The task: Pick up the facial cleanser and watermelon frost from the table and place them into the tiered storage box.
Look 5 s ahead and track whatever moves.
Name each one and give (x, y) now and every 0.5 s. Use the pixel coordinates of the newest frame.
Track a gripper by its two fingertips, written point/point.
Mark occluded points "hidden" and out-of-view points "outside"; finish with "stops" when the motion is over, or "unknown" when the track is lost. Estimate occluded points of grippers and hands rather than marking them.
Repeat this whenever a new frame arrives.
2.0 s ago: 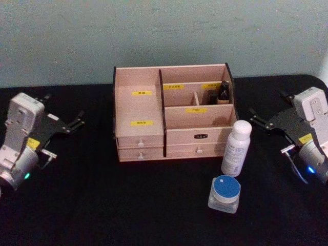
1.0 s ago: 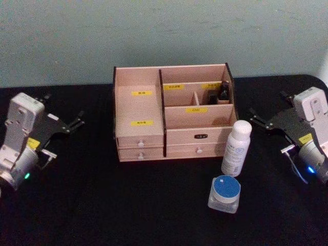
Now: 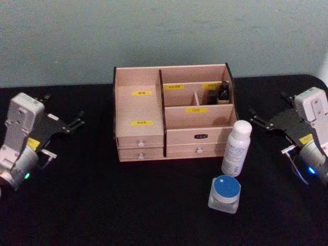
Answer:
white spray bottle: (236, 149) (236, 149) (236, 149) (236, 149) (236, 149) (236, 149) (237, 148) (237, 148) (232, 132) (223, 105) (214, 78)
robot's right gripper: (253, 111)/(282, 94) (271, 137)/(301, 119) (265, 171)/(293, 151) (239, 163)/(267, 147) (227, 154)/(253, 140) (223, 153)/(249, 139) (226, 150)/(246, 140) (228, 149)/(244, 141) (227, 147)/(243, 138) (224, 107)/(241, 96) (206, 76)/(222, 66)

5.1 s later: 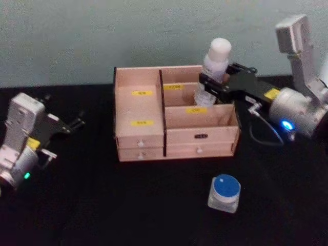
white spray bottle: (212, 72) (198, 72) (189, 72) (185, 74) (184, 82) (183, 91) (183, 93) stops
robot's right gripper: (201, 75)/(217, 64) (186, 75)/(200, 65) (181, 73)/(195, 63) (177, 75)/(190, 66) (175, 85)/(189, 75) (175, 93)/(189, 84) (175, 95)/(189, 86) (172, 98)/(193, 83) (171, 96)/(194, 81) (178, 94)/(201, 75) (201, 146)/(220, 121)

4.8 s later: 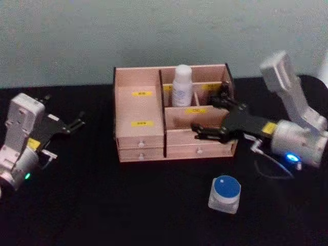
clear jar with blue lid: (224, 194) (224, 194) (224, 194) (224, 194) (224, 194) (224, 194) (224, 194) (224, 194) (219, 181) (213, 168) (182, 123)
robot's right gripper: (191, 120)/(212, 97) (212, 179)/(228, 151) (219, 198)/(233, 168) (220, 200)/(235, 170) (219, 202)/(233, 173) (218, 202)/(233, 174) (219, 200)/(233, 175) (220, 198)/(231, 177) (220, 198)/(231, 177) (210, 172)/(221, 150) (179, 128)/(190, 105)

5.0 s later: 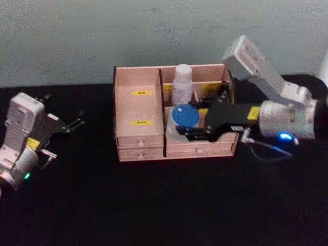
clear jar with blue lid: (182, 123) (167, 115) (152, 107) (137, 99) (137, 100) (136, 101) stops
robot's right gripper: (179, 128)/(190, 105) (147, 101)/(157, 81) (133, 101)/(143, 82) (132, 102)/(142, 85) (131, 104)/(141, 86) (130, 104)/(142, 85) (130, 107)/(144, 83) (127, 88)/(142, 63) (178, 49)/(206, 26) (253, 82)/(289, 71) (264, 103)/(298, 97)

